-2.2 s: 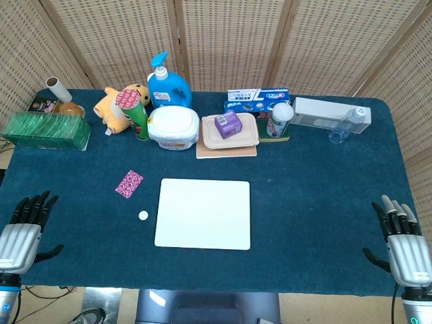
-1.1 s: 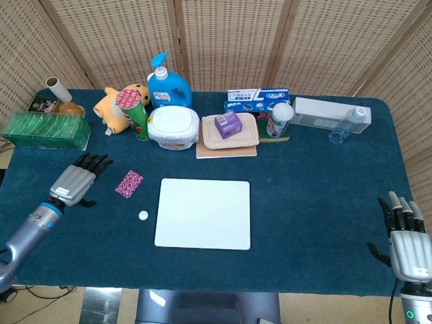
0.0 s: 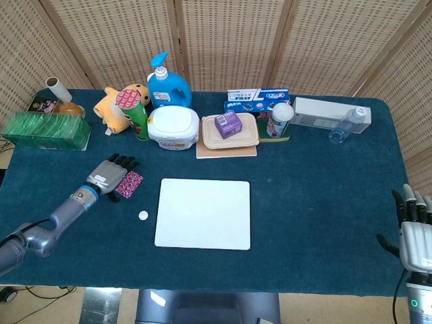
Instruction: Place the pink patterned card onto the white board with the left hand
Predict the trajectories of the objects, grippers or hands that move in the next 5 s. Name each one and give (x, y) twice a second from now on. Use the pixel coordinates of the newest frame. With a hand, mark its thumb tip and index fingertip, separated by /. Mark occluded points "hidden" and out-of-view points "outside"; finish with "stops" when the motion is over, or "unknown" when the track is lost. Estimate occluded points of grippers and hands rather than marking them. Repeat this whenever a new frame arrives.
pink patterned card: (129, 184) (129, 184) (129, 184) (129, 184) (130, 184) (129, 184) (130, 184) (135, 185) (151, 190) (181, 200) (204, 209)
left robot hand: (118, 200)/(139, 163) (119, 201)/(140, 165) (119, 199)/(136, 169) (119, 197)/(136, 169) (119, 196)/(135, 169) (119, 196)/(135, 169) (119, 195)/(133, 170) (124, 192)/(134, 173) (141, 193)/(148, 181) (171, 203)/(180, 191) (193, 214)/(207, 197)

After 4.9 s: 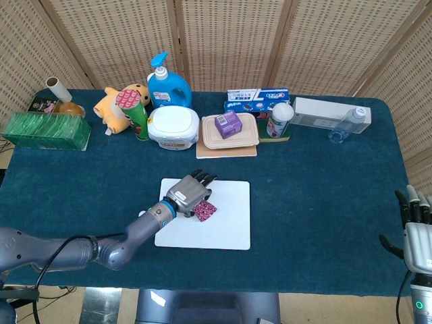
small white round magnet: (143, 215) (143, 215) (143, 215) (143, 215) (143, 215) (143, 216) (143, 216) (147, 211) (174, 206) (197, 206) (203, 205)
left robot hand: (194, 213)/(205, 200) (192, 215)/(215, 185) (161, 218)/(181, 190) (143, 222)/(157, 200) (140, 224)/(149, 205) (139, 223)/(147, 206) (139, 222)/(146, 207) (142, 216)/(150, 202) (169, 211)/(175, 200) (192, 211)/(198, 199) (197, 212)/(207, 193)
right robot hand: (380, 235)/(396, 190) (379, 236)/(394, 191) (376, 237)/(389, 192) (375, 238)/(388, 193) (375, 238)/(390, 193) (376, 239)/(390, 193) (375, 239)/(389, 194) (374, 240)/(388, 194) (374, 240)/(388, 194) (378, 238)/(393, 192) (379, 238)/(395, 192)

